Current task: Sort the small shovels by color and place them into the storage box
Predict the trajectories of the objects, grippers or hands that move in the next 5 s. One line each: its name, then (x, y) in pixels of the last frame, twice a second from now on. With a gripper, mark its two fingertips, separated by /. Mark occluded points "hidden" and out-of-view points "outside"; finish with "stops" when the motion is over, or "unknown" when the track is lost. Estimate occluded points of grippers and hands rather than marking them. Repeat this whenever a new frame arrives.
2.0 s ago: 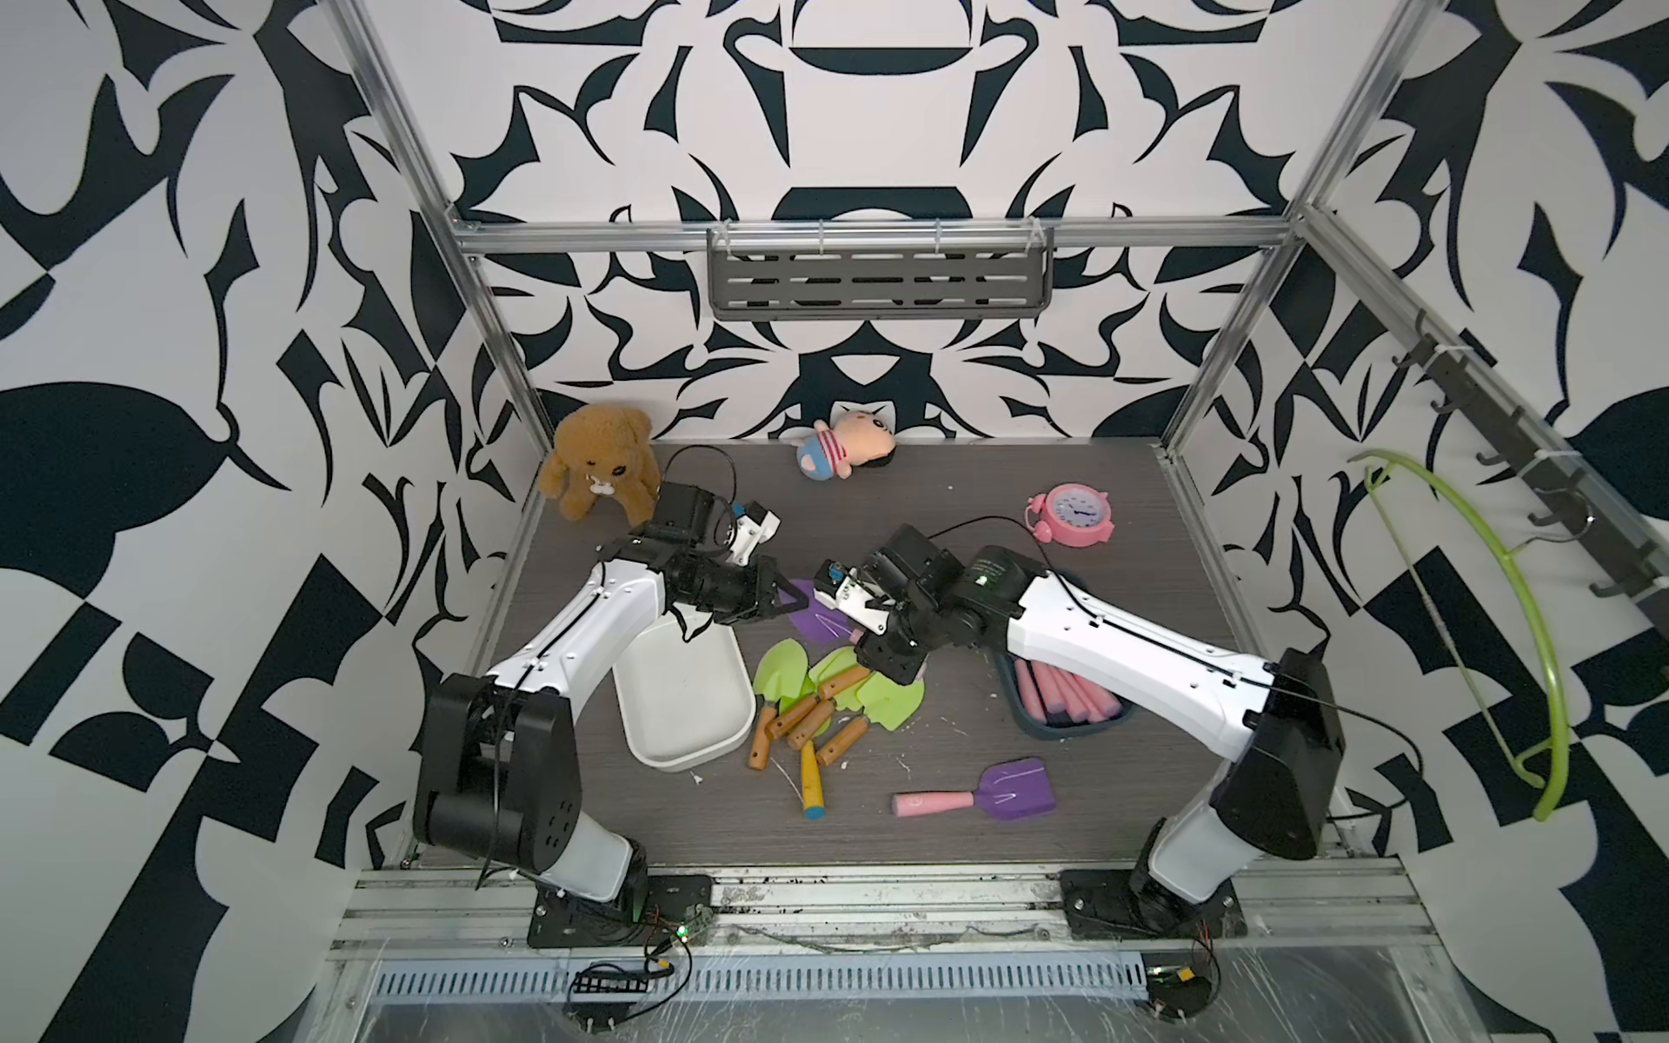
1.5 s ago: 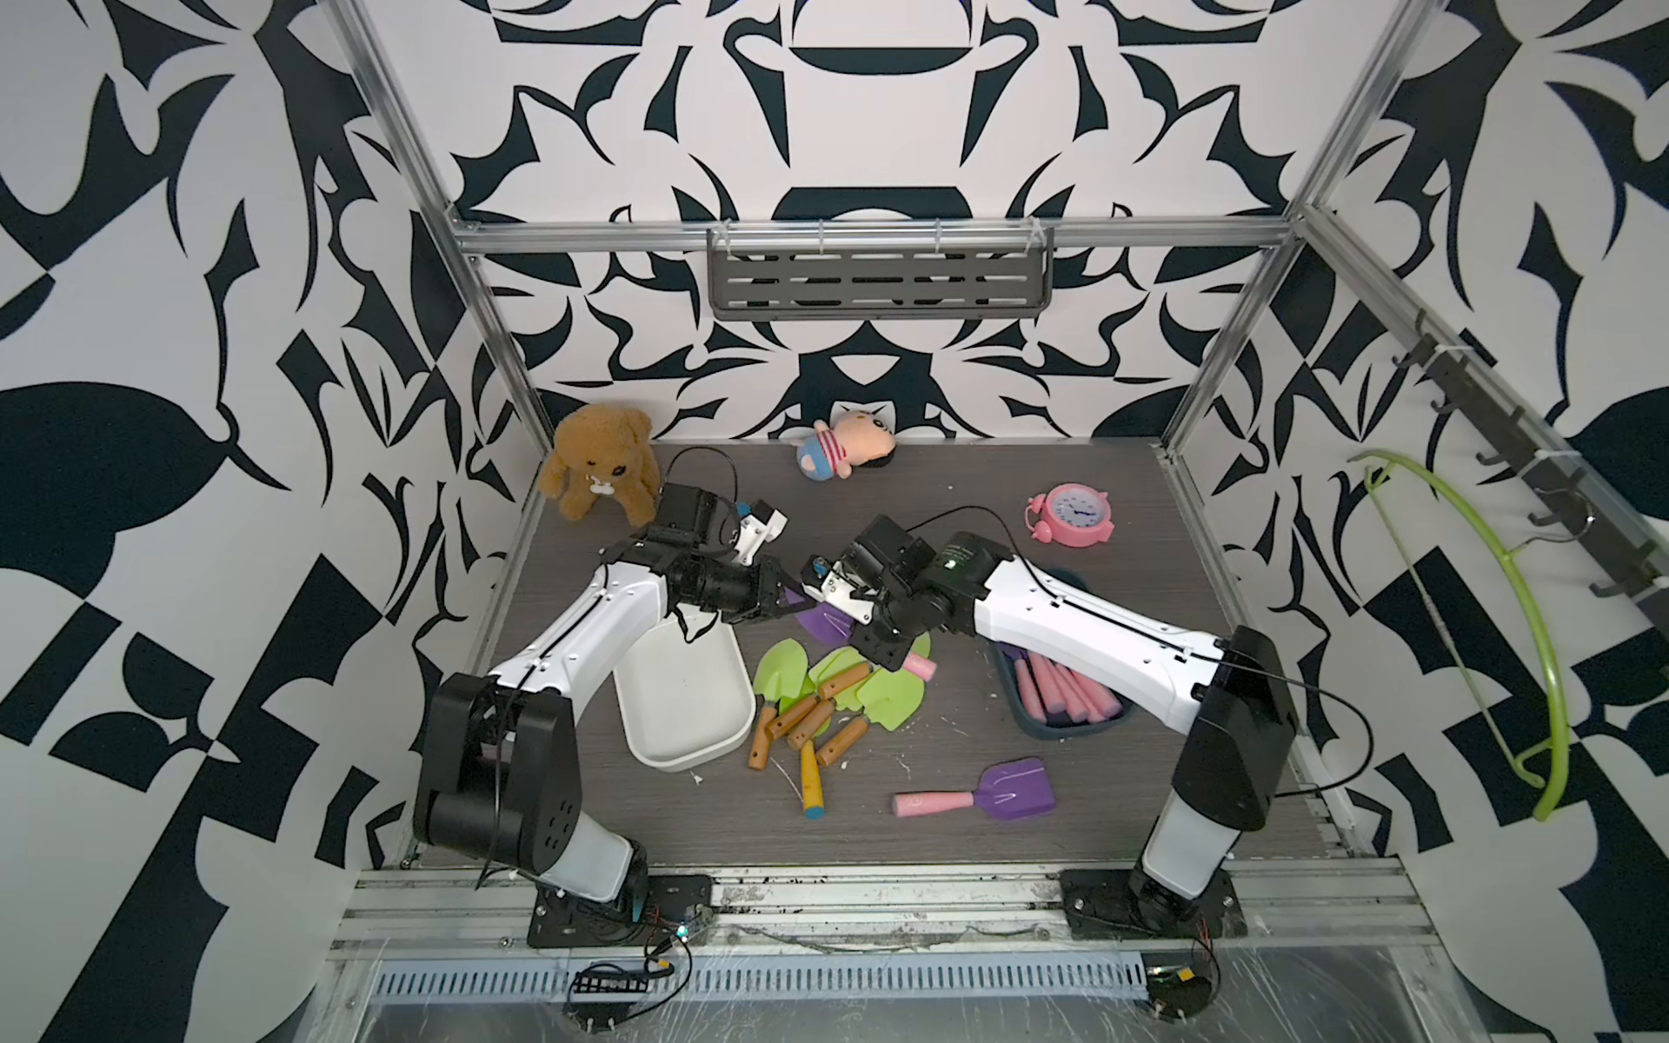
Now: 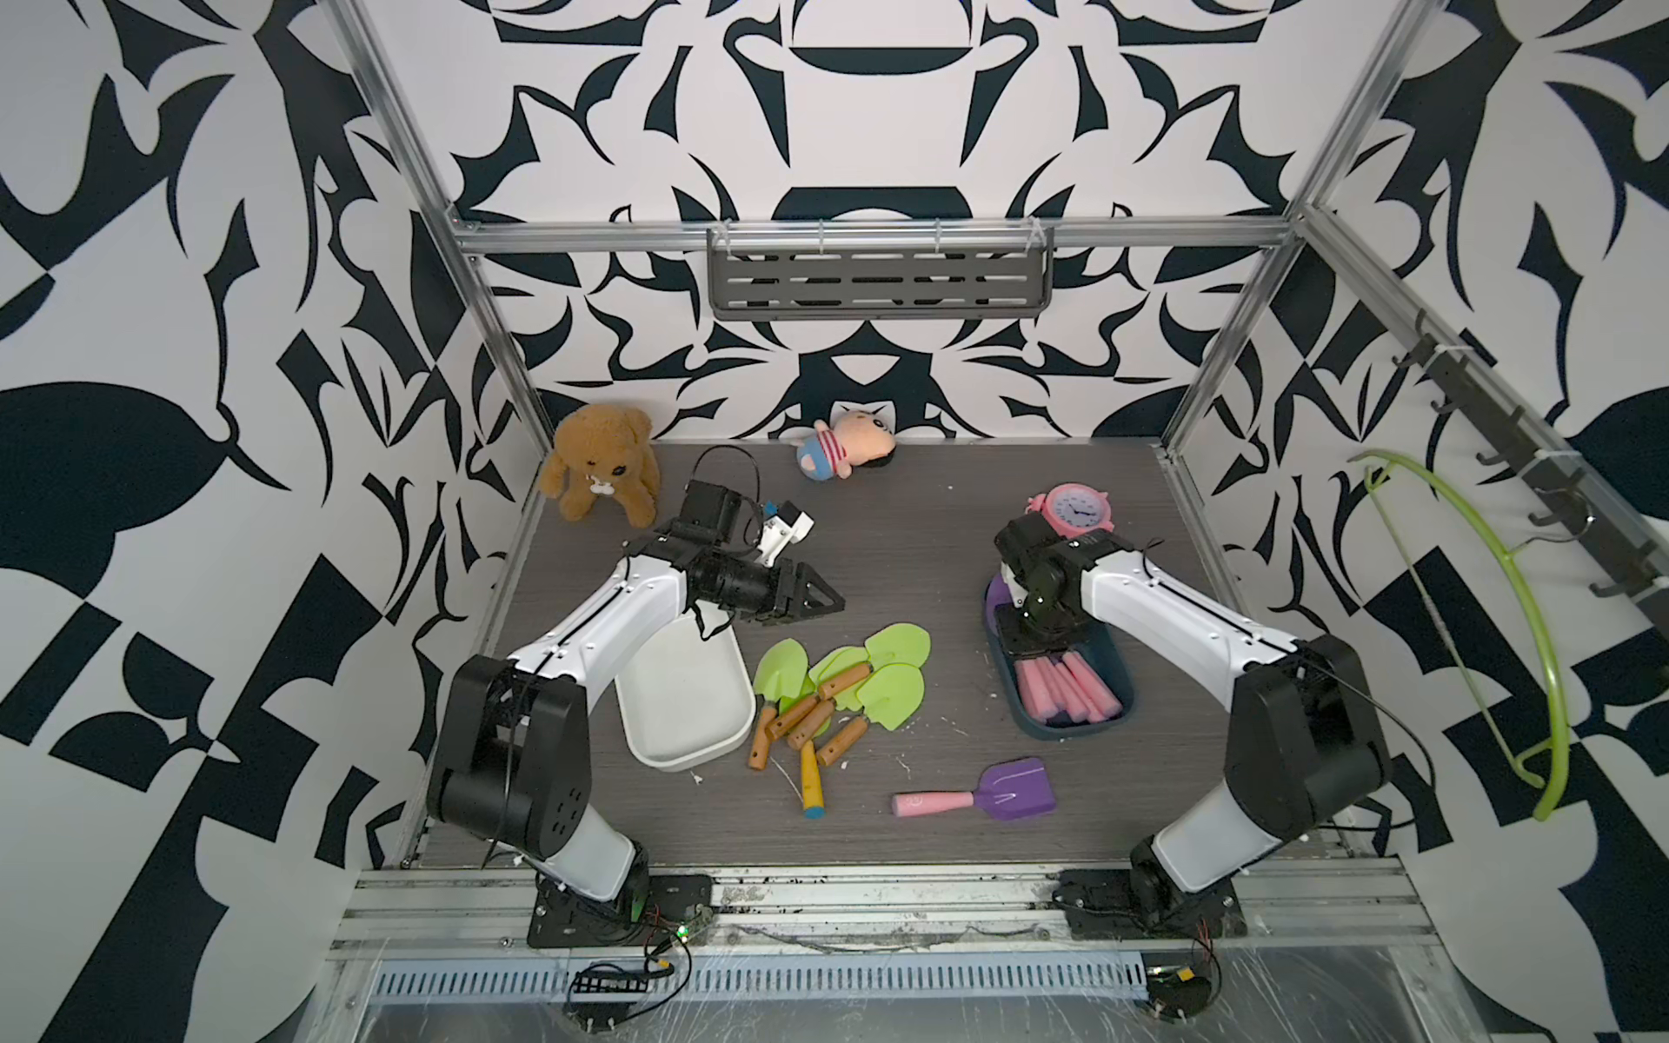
square purple shovel with pink handle: (983, 793) (983, 793) (983, 793) (983, 793) (983, 793) (983, 793) (969, 763) (918, 650) (889, 602) stops
left gripper: (837, 589)/(845, 608) (837, 589)/(845, 608) (845, 602)/(848, 621) (887, 684)/(876, 703) (923, 791)/(913, 813) (915, 796)/(911, 820) (907, 775)/(903, 790) (878, 687)/(867, 701) (866, 653)/(851, 666) stops
right gripper: (1022, 647)/(1040, 647) (1024, 654)/(1048, 652) (1026, 643)/(1051, 648) (1046, 619)/(1049, 646) (1052, 637)/(1057, 665) (1053, 641)/(1059, 670) (1048, 639)/(1053, 667) (1028, 628)/(1029, 656) (949, 623)/(956, 655) (886, 622)/(897, 655) (873, 626)/(883, 657)

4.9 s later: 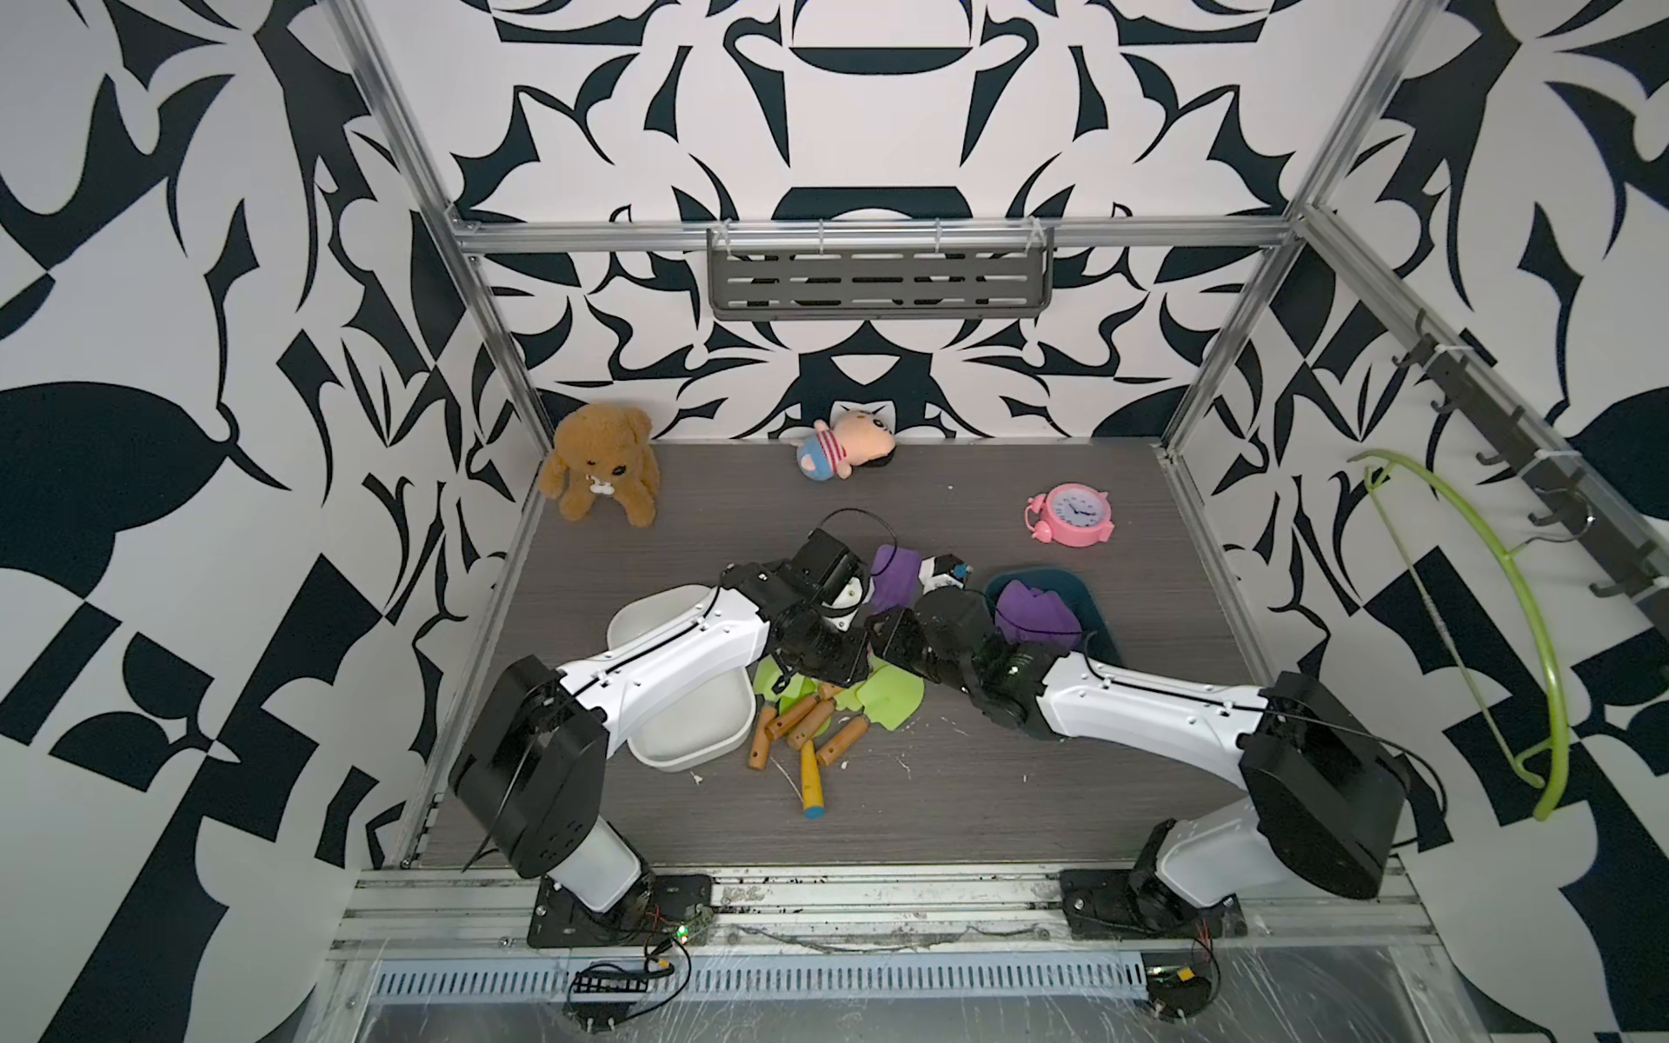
square purple shovel with pink handle: (884, 600) (881, 600) (876, 595) (881, 597) (879, 589) (889, 598) (883, 624) (863, 652) (861, 647) stops
left gripper: (868, 654)/(853, 668) (871, 652)/(855, 668) (874, 649)/(861, 668) (876, 649)/(866, 668) (879, 649)/(871, 670) (875, 617)/(876, 640) (856, 601)/(858, 622) (829, 605)/(826, 623) stops
right gripper: (874, 626)/(884, 657) (868, 626)/(879, 654) (868, 621)/(879, 649) (871, 621)/(879, 644) (871, 615)/(881, 636) (885, 624)/(897, 643) (884, 647)/(898, 664) (868, 670)/(884, 686) (866, 665)/(881, 681) (867, 654)/(883, 672) (866, 649)/(883, 670)

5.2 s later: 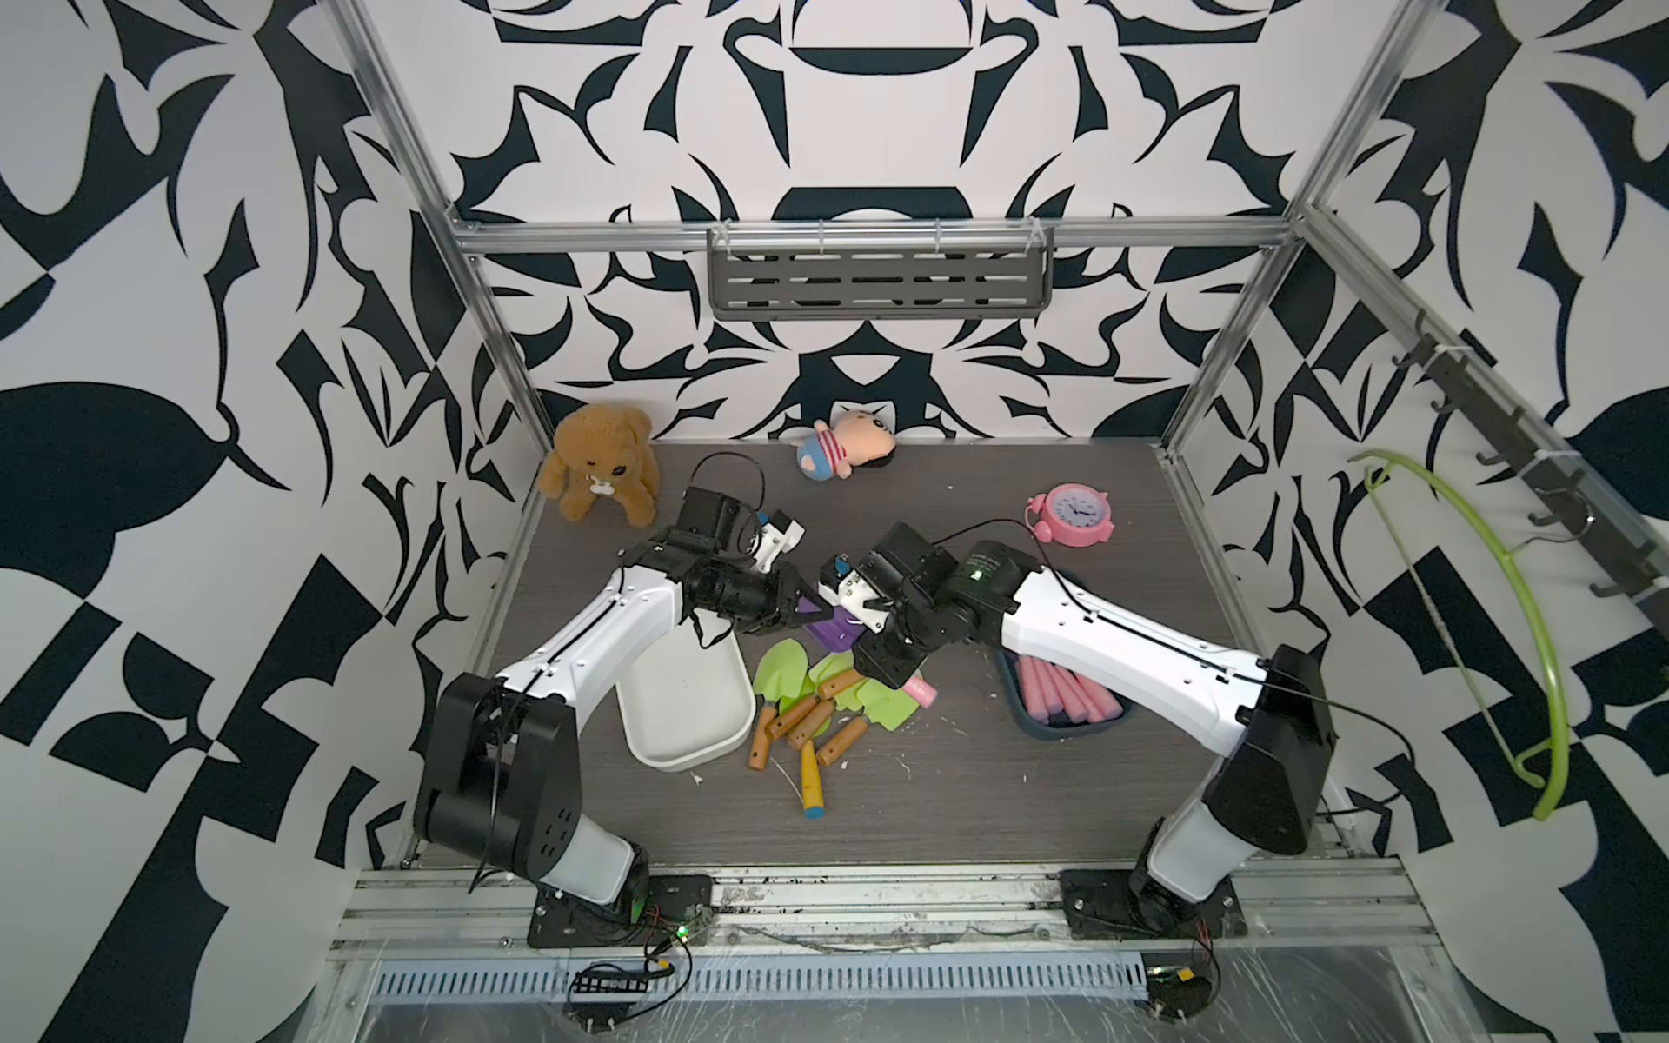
square purple shovel with pink handle: (855, 641) (861, 642) (866, 647) (938, 631) (1021, 633) (1039, 647) stops
left gripper: (829, 602)/(829, 618) (836, 601)/(836, 618) (842, 597)/(842, 621) (847, 599)/(852, 619) (850, 600)/(861, 618) (846, 607)/(853, 626) (839, 622)/(838, 640) (844, 661)/(828, 680) (854, 670)/(837, 689) (862, 677)/(844, 695) (849, 660)/(832, 677)
right gripper: (863, 652)/(881, 673) (869, 650)/(887, 671) (874, 654)/(892, 673) (942, 643)/(960, 650) (1019, 645)/(1039, 641) (1026, 644)/(1048, 644) (1009, 623)/(1032, 634) (956, 620)/(964, 649) (949, 632)/(957, 662) (944, 640)/(951, 672) (935, 623)/(942, 656)

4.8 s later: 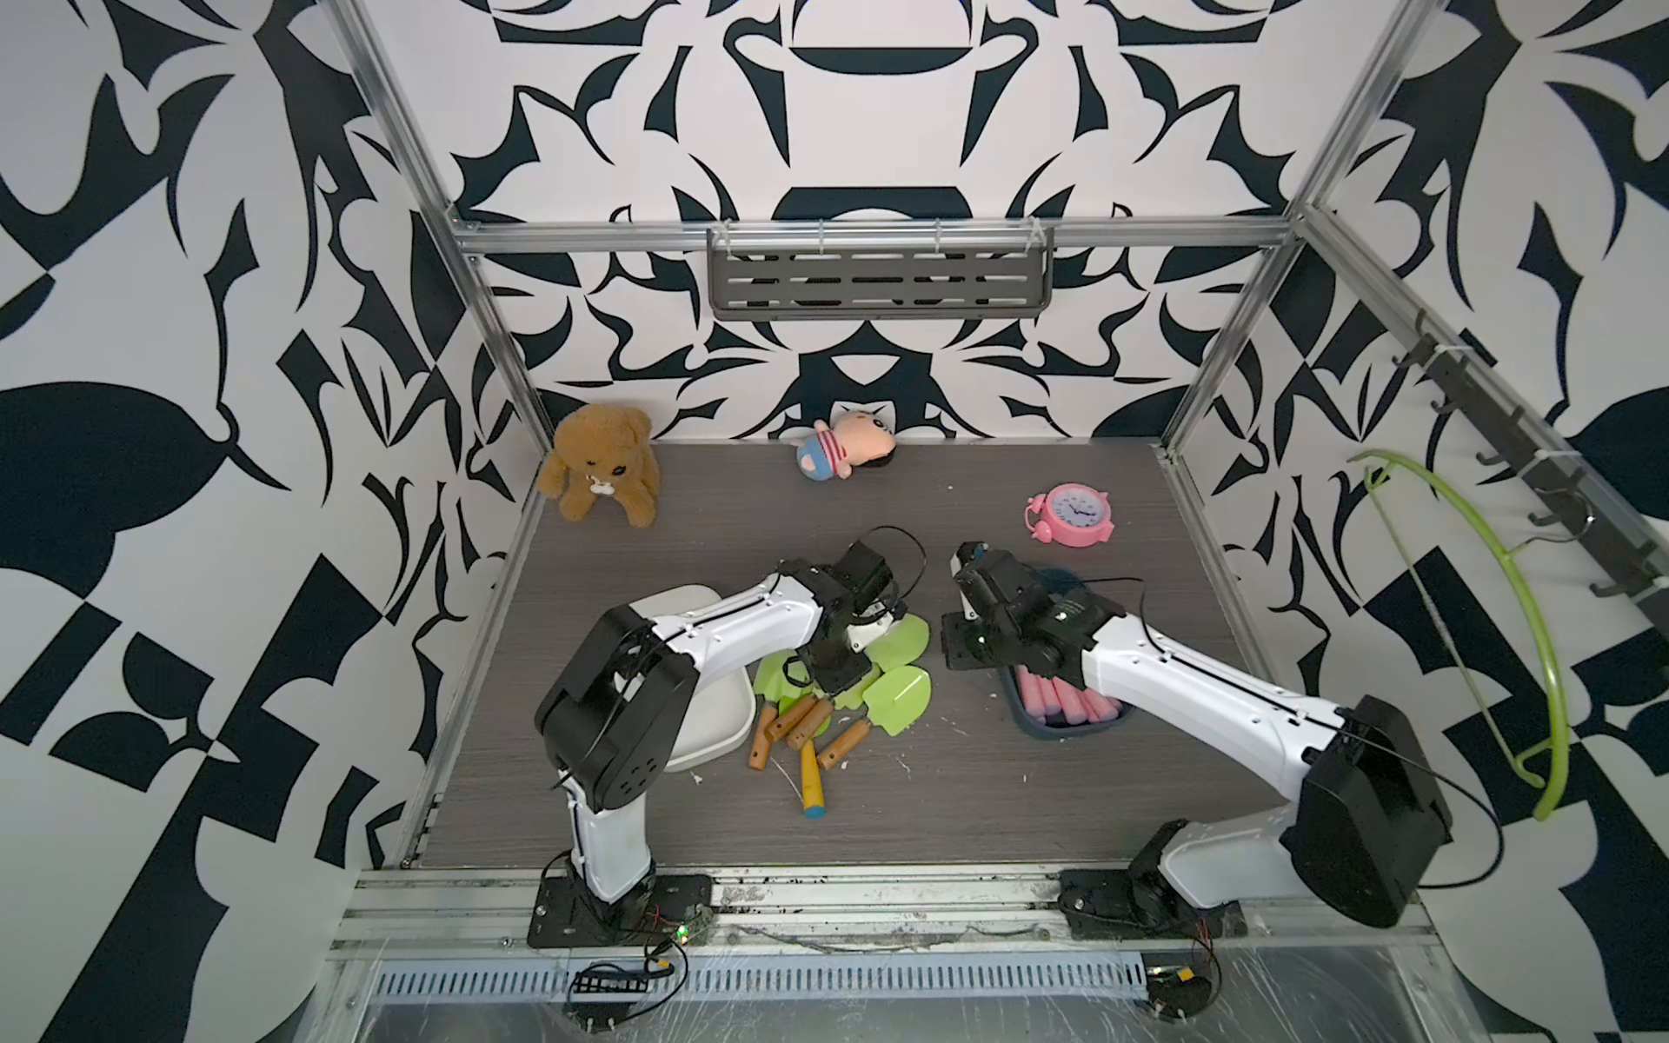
green shovel with wooden handle: (876, 654) (855, 610) (850, 597) (851, 595) (853, 595) (861, 597) (883, 612) (905, 627) (923, 639) (905, 629) (881, 616)
white storage box: (683, 678) (683, 678) (683, 678) (683, 678) (683, 678) (683, 678) (682, 673) (681, 668) (699, 641) stops
left gripper: (858, 670)/(840, 688) (832, 639)/(816, 654) (832, 636)/(816, 652) (834, 637)/(817, 653) (837, 639)/(819, 654) (848, 641)/(829, 660) (812, 606)/(805, 629) (777, 571)/(781, 598) (790, 545)/(798, 576) (811, 555)/(814, 583) (830, 578)/(825, 601)
right gripper: (944, 634)/(949, 668) (918, 602)/(928, 634) (894, 584)/(905, 613) (892, 578)/(902, 609) (892, 576)/(902, 608) (879, 574)/(887, 592) (898, 588)/(905, 606) (917, 602)/(923, 620) (934, 613)/(936, 631) (917, 603)/(920, 621) (897, 590)/(901, 609)

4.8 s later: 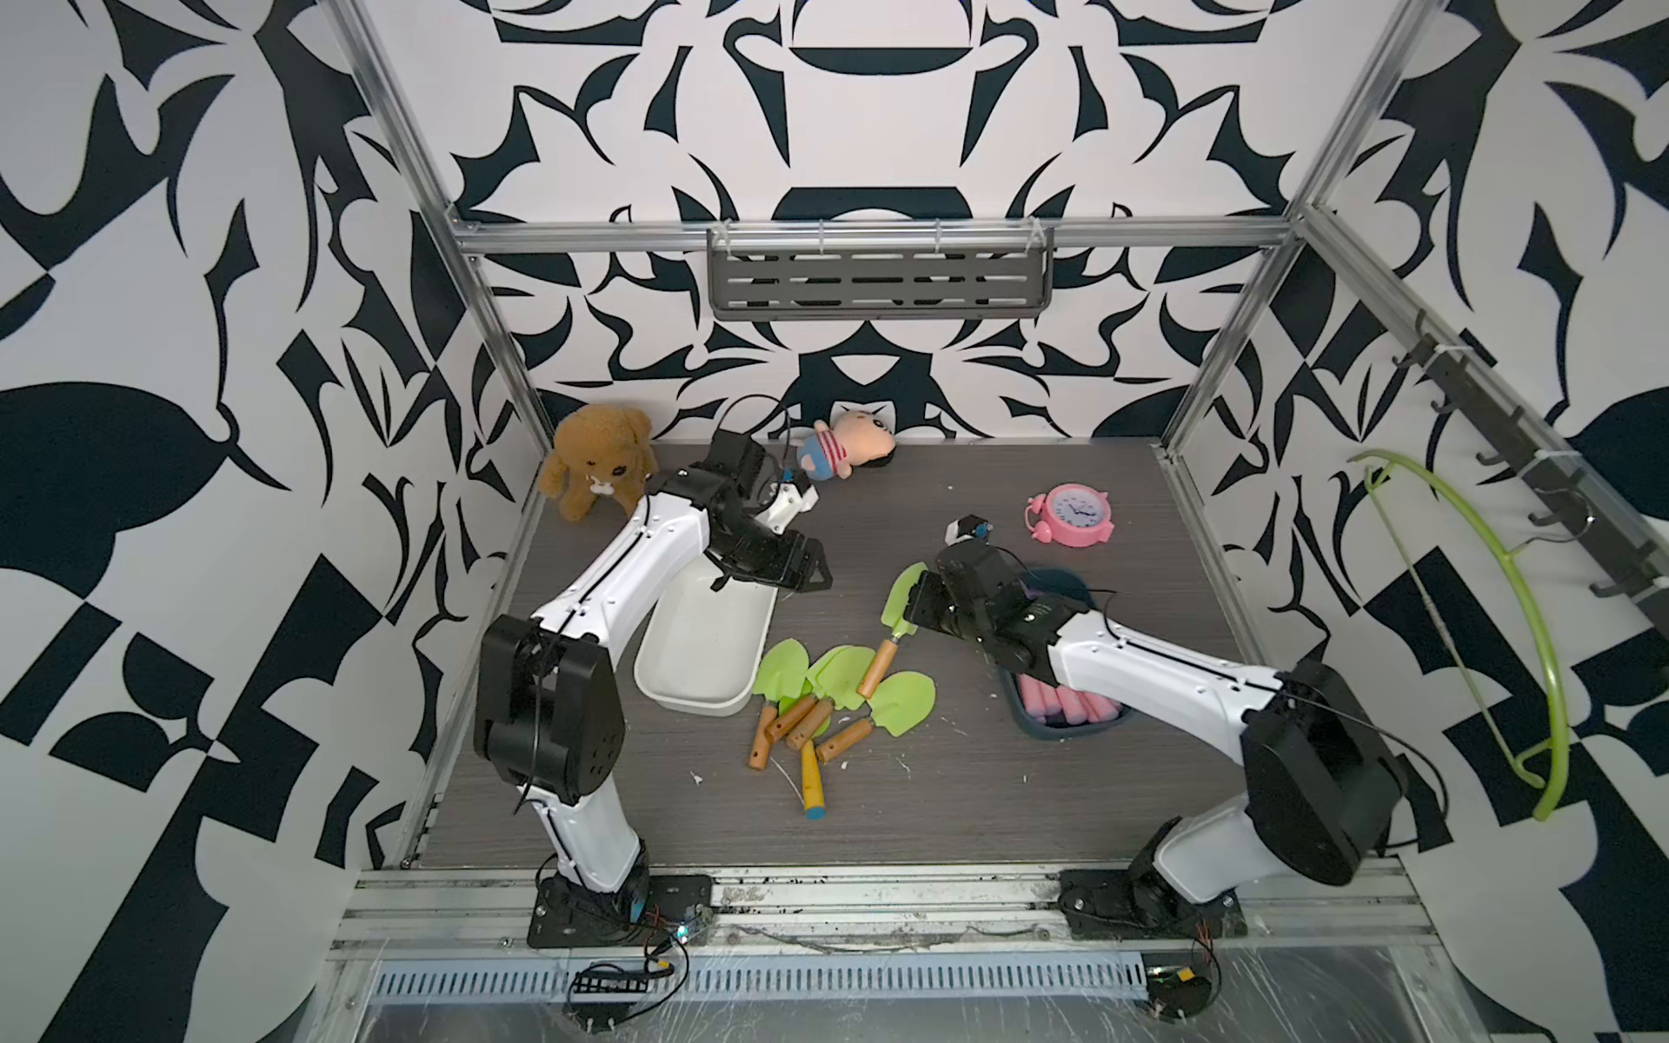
green shovel with wooden handle: (894, 623) (862, 604) (843, 595) (758, 593) (695, 607) (687, 624) stops
left gripper: (824, 561)/(824, 587) (839, 603)/(826, 622) (843, 624)/(824, 639) (757, 623)/(739, 632) (697, 631)/(678, 635) (694, 640)/(672, 641) (697, 641)/(668, 641) (718, 635)/(688, 641) (759, 630)/(742, 648) (818, 678)/(797, 695) (871, 728)/(846, 744)
right gripper: (907, 597)/(910, 615) (882, 580)/(886, 598) (864, 568)/(872, 592) (865, 571)/(876, 599) (873, 578)/(882, 608) (876, 581)/(884, 613) (876, 581)/(884, 613) (878, 589)/(887, 620) (887, 613)/(898, 643) (922, 642)/(931, 671) (958, 665)/(963, 694)

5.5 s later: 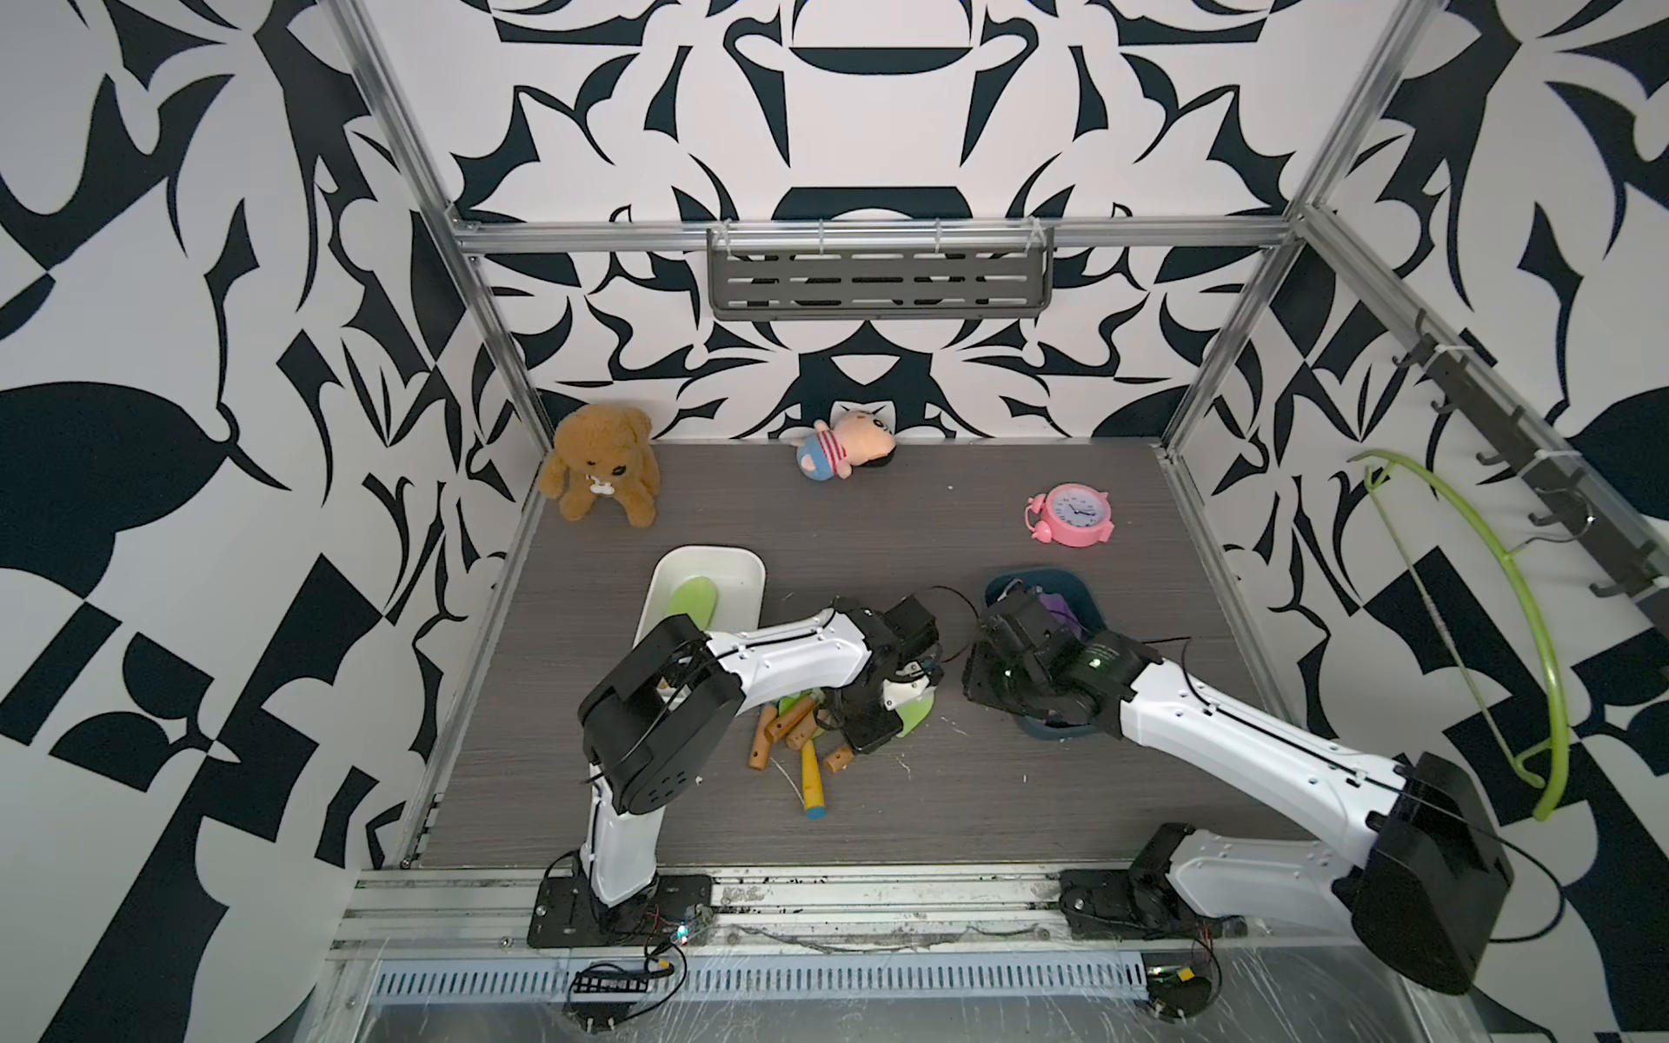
green shovel with wooden handle: (884, 720) (891, 720) (821, 645) (738, 603) (729, 618) stops
left gripper: (876, 735)/(858, 751) (880, 730)/(866, 749) (810, 669)/(793, 681) (736, 632)/(718, 635) (732, 639)/(712, 641) (740, 639)/(713, 641) (746, 622)/(722, 632) (789, 643)/(767, 659) (837, 695)/(812, 710) (839, 711)/(817, 725) (837, 709)/(819, 722)
right gripper: (968, 668)/(970, 696) (987, 670)/(993, 699) (962, 648)/(964, 678) (923, 628)/(924, 661) (916, 627)/(917, 661) (918, 627)/(918, 661) (912, 627)/(914, 661) (912, 626)/(915, 660) (925, 631)/(928, 664) (938, 639)/(941, 670) (941, 639)/(944, 670)

